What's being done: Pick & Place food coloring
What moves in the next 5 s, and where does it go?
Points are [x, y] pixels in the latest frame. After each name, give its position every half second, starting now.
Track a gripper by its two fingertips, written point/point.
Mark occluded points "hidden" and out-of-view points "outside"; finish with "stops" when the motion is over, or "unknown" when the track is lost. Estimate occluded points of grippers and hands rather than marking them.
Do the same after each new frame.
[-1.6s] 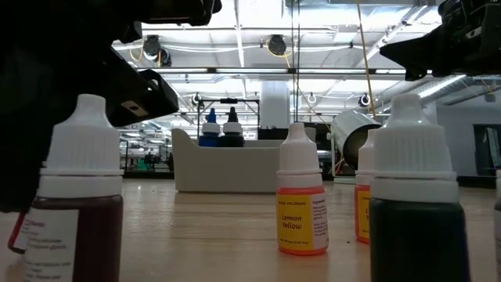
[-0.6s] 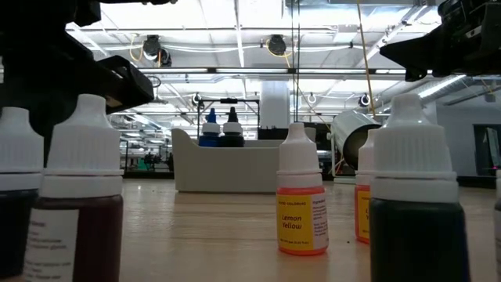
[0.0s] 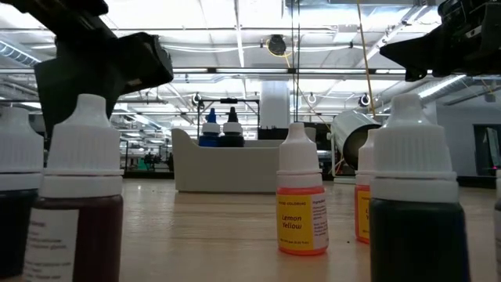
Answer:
dark food coloring bottle: [11, 195] [15, 194] [40, 184] [149, 139] [259, 94] [277, 118] [274, 143] hidden hidden hidden hidden
robot's left gripper: [73, 161]/outside [102, 185]/outside [71, 186]/outside [177, 104]/[161, 94] [294, 70]/[294, 68] [280, 131]/[280, 131] [284, 146]/[284, 146] [283, 162]/[284, 163] [286, 166]/[286, 167] [285, 177]/[286, 179] [273, 91]/[274, 87]

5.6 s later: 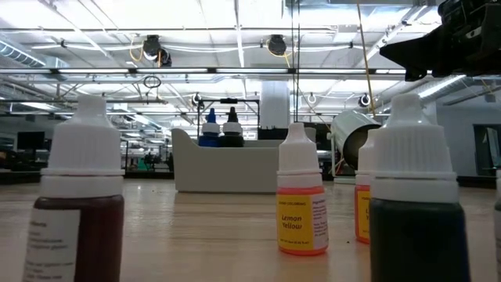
red food coloring bottle: hidden hidden hidden hidden hidden hidden hidden [229, 1] [256, 65] [272, 104] hidden
robot's left gripper: outside outside outside outside outside outside outside outside [278, 86]/[278, 84] [277, 137]/[276, 137] [273, 158]/[272, 159]

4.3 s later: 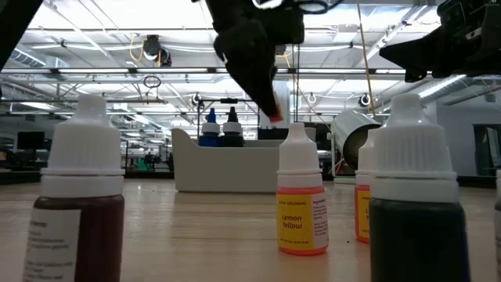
robot's left gripper: [279, 120]/[278, 119] [275, 151]/[274, 152] [272, 170]/[271, 171] [283, 169]/[280, 172] [286, 84]/[282, 80] outside [145, 47]/[145, 47] [134, 84]/[133, 84] [138, 81]/[138, 81] [137, 84]/[136, 83] [136, 86]/[136, 85]
robot's right gripper: [387, 68]/[387, 68] [387, 68]/[387, 68] [387, 68]/[387, 68] [387, 69]/[387, 69] [387, 69]/[387, 69] [392, 69]/[392, 69] [393, 69]/[393, 69] [375, 23]/[375, 23] [389, 16]/[389, 16] outside outside

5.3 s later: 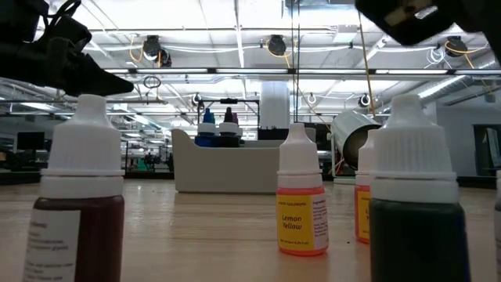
dark food coloring bottle: hidden hidden hidden hidden [358, 22] [325, 60] [270, 125] hidden hidden hidden hidden
robot's right gripper: outside outside outside outside [486, 79]/[464, 86] [284, 51]/[284, 54] [257, 130]/[258, 130] [255, 154]/[256, 154] [251, 161]/[252, 161] [255, 174]/[256, 173] [251, 141]/[254, 142]

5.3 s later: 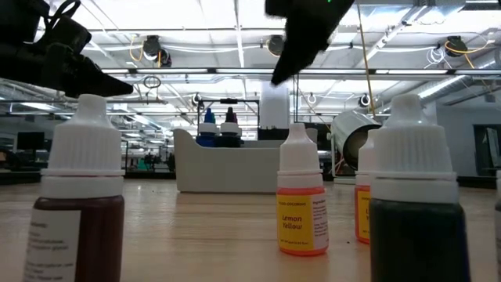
lemon yellow food coloring bottle: [301, 192] [301, 192] [301, 192] [301, 192] [301, 192] [301, 192] [301, 192] [302, 192] [305, 192] [284, 149] [255, 72]
robot's right gripper: [273, 82]/[274, 86] [314, 37]/[308, 49] [272, 77]/[262, 91] [234, 4]/[225, 37] [279, 95]/[247, 120] [306, 124]/[262, 141] [294, 169]/[255, 172] [291, 176]/[258, 178] [286, 174]/[268, 176] [263, 158]/[254, 160] [227, 18]/[225, 23]

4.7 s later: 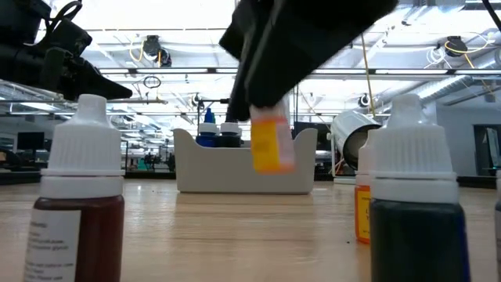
lemon yellow food coloring bottle: [269, 121] [246, 40] [248, 75] [250, 109] [251, 137] hidden hidden hidden hidden hidden hidden
robot's right gripper: [243, 96]/[236, 102] [237, 36]/[237, 37] [247, 114]/[248, 114] [247, 127]/[247, 128] [241, 135]/[242, 135] [241, 145]/[242, 146] [247, 163]/[248, 163] [244, 158]/[246, 158] [263, 73]/[264, 75] [308, 20]/[302, 28] outside/[314, 10]

